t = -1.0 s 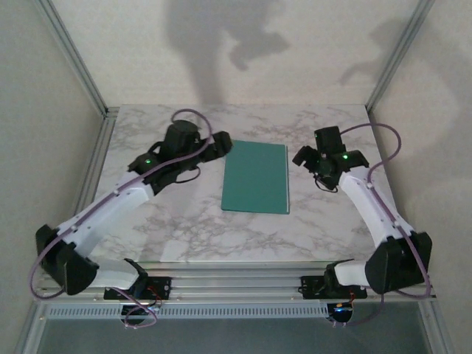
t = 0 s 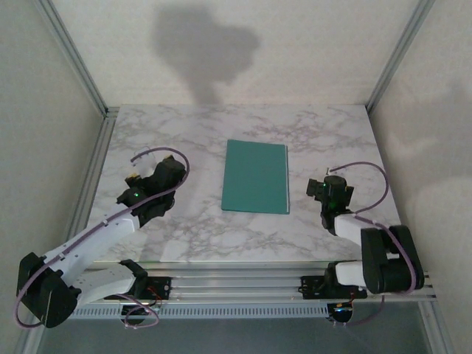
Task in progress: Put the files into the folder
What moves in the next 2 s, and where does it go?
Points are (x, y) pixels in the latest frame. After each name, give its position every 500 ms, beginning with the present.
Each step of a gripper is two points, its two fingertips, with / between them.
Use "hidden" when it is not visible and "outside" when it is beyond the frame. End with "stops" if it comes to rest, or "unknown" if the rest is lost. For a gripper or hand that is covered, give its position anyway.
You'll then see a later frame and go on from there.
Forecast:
robot's left gripper: (136, 174)/(163, 159) (136, 180)/(163, 167) (120, 174)/(145, 163) (123, 176)/(148, 167) (118, 176)/(143, 166)
robot's right gripper: (316, 180)/(341, 186) (314, 173)/(338, 178) stops

